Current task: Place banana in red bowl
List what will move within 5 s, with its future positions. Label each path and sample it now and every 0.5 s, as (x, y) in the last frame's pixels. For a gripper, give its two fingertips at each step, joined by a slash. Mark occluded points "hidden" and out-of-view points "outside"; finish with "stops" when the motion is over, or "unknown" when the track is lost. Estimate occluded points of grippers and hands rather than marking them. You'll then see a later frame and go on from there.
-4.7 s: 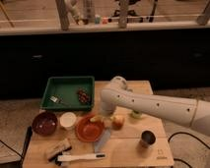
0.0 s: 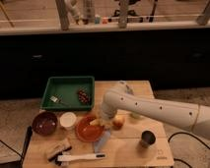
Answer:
yellow banana: (100, 122) (100, 122) (101, 122) (97, 123) (94, 124) (92, 125) (95, 126) stops
robot's right gripper: (100, 125)/(98, 120) (100, 125)/(98, 120) (100, 124)/(98, 121) (96, 124)/(96, 123) (95, 128)/(92, 122) (96, 134)/(87, 116) (97, 135)/(87, 115) (97, 135)/(87, 115) stops

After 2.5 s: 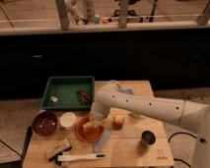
yellow banana: (92, 125) (95, 126) stops

